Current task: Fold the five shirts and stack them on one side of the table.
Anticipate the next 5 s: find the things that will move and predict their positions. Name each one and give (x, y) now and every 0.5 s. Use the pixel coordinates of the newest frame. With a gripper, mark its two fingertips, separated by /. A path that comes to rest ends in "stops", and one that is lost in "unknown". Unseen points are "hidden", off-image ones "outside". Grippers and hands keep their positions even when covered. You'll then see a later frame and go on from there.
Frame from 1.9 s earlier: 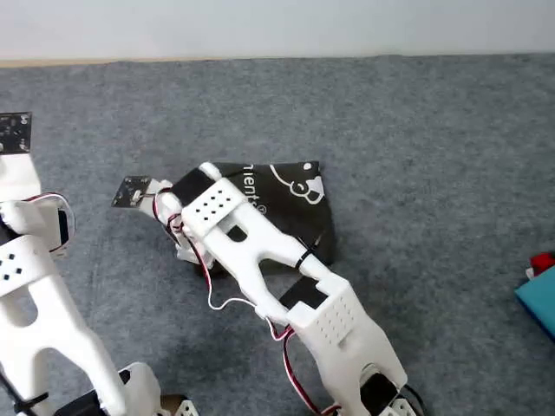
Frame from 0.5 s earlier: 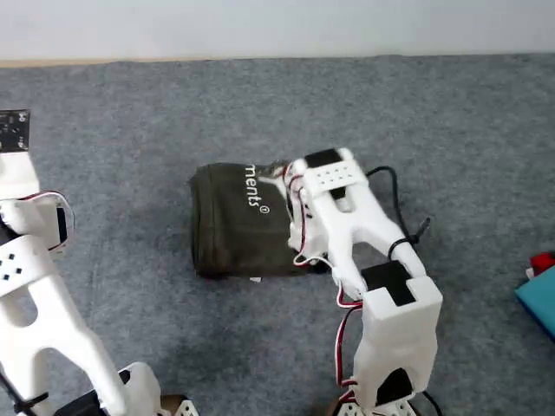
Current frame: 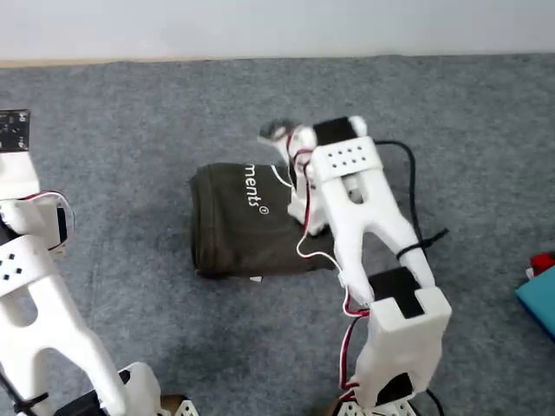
dark olive folded shirt: (264, 218) (264, 218) (264, 218) (263, 219) (263, 219) (285, 215) (340, 205) (361, 198) stops
right gripper: (317, 218)/(330, 202) (317, 211)/(332, 192) (309, 231)/(321, 207) (301, 243)/(309, 221) (300, 240)/(305, 228) (332, 225)/(336, 218) (400, 198)/(405, 192) (419, 193)/(428, 183) (430, 185)/(446, 169) (397, 189)/(418, 178) (373, 165)/(398, 174)

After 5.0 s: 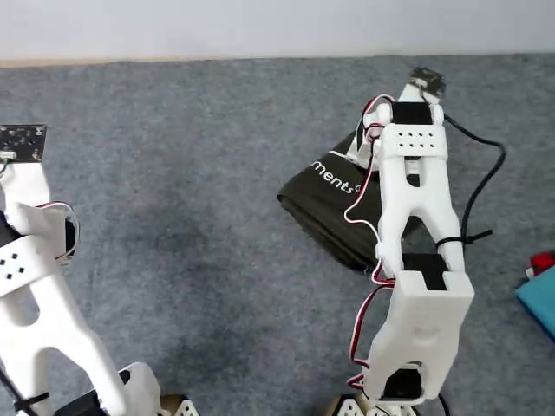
dark olive folded shirt: (361, 198) (361, 198) (361, 198) (366, 198) (378, 200) (390, 202) (469, 221) (525, 263) (545, 290) (550, 300) (550, 305)
right gripper: (373, 165)/(398, 174) (364, 167)/(390, 185) (361, 171)/(385, 191) (367, 175)/(386, 193) (384, 176)/(398, 188) (401, 176)/(410, 183) (480, 185)/(487, 192) outside outside outside outside

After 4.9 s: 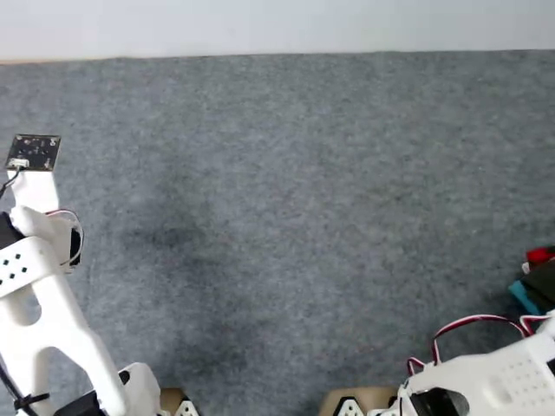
left gripper: (52, 250)/(62, 251) (52, 250)/(62, 251) (52, 250)/(62, 251) (52, 250)/(62, 250) (55, 245)/(65, 246) (77, 231)/(87, 232) (113, 222)/(124, 222) (128, 242)/(140, 241) (142, 272)/(154, 272) (152, 284)/(163, 285) (157, 286)/(167, 287)
right gripper: outside outside outside outside outside outside (519, 224)/(536, 234) (480, 254)/(494, 262) (410, 285)/(422, 287) (387, 299)/(398, 300) (379, 304)/(389, 304)

